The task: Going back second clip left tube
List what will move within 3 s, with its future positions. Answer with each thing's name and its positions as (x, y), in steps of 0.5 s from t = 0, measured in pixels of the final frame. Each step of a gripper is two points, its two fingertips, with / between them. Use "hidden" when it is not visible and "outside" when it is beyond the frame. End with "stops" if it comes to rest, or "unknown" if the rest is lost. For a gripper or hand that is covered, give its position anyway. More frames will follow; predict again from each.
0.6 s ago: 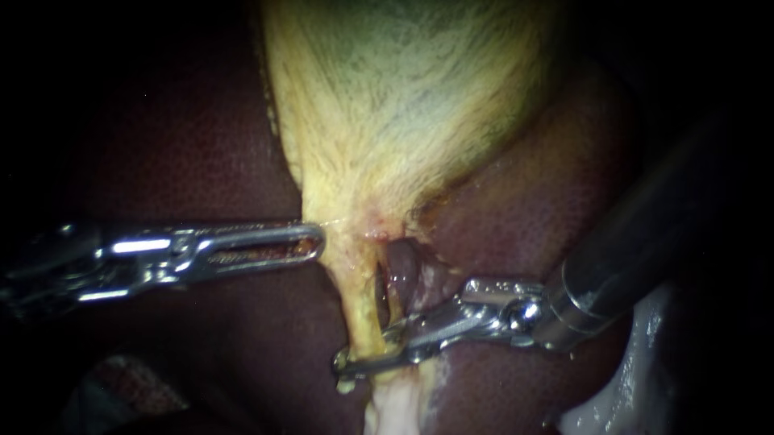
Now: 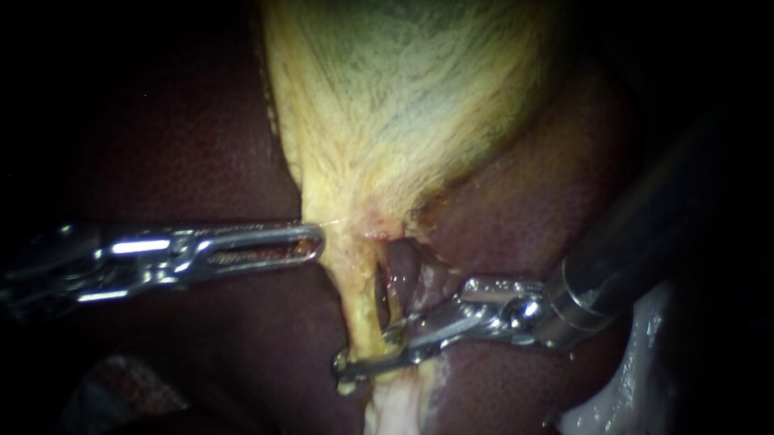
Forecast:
pale surgical clip: (364, 366) (369, 344) (370, 341) (369, 343) (371, 344) stops
left gripper: (323, 236)/(323, 247) (319, 237)/(319, 248) (319, 237)/(319, 248) (318, 235)/(318, 246) (337, 233)/(337, 244) (360, 232)/(360, 243) (374, 231)/(374, 242)
right gripper: (340, 355)/(340, 373) (345, 317)/(348, 371) (348, 302)/(352, 355) (401, 293)/(410, 361) (430, 280)/(441, 353) (454, 265)/(466, 341) (468, 256)/(480, 334)

